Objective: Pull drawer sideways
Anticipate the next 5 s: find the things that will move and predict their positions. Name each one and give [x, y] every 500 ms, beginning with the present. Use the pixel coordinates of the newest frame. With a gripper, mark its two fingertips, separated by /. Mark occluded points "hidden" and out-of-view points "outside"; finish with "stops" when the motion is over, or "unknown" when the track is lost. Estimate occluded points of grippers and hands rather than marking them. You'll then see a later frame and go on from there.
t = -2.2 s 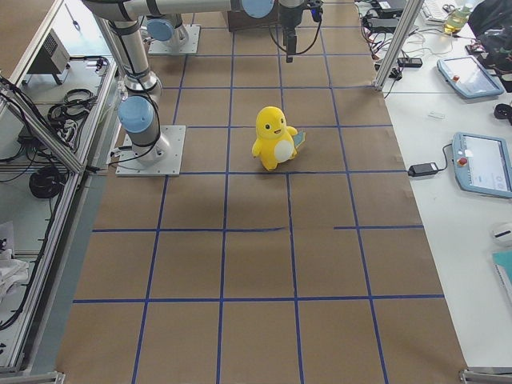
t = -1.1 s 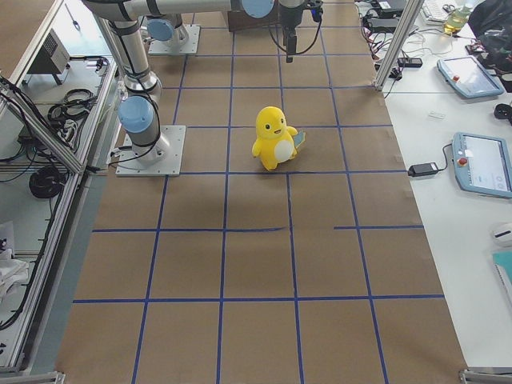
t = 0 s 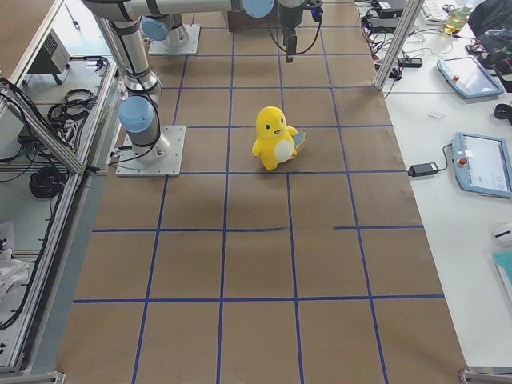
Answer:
robot's left gripper: outside/[274, 11] outside/[270, 18] outside/[265, 17] outside/[262, 12] outside/[261, 6] outside/[263, 7] outside/[262, 7] outside/[263, 4] outside/[265, 3] stops

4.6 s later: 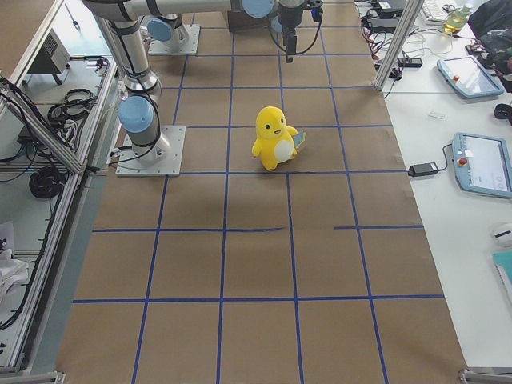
robot's left gripper: outside/[265, 1] outside/[265, 0] outside/[265, 1] outside outside/[265, 0] outside/[266, 0] outside/[266, 0] outside/[267, 0] outside/[268, 1] outside/[269, 2] [271, 1]/[270, 6]

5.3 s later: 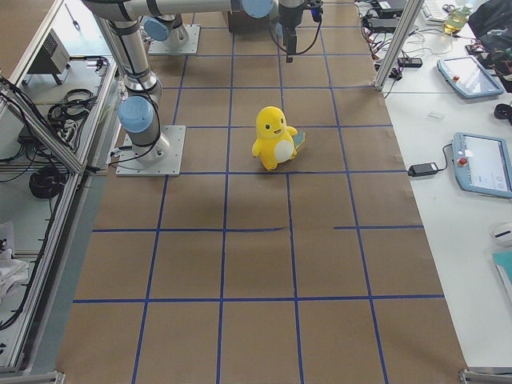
robot's left gripper: [271, 3]/[270, 7] [272, 5]/[271, 9] [274, 5]/[273, 10] [275, 6]/[274, 11] [276, 7]/[275, 12] [276, 6]/[274, 14] outside/[274, 18] outside/[278, 12] outside/[284, 3] outside outside

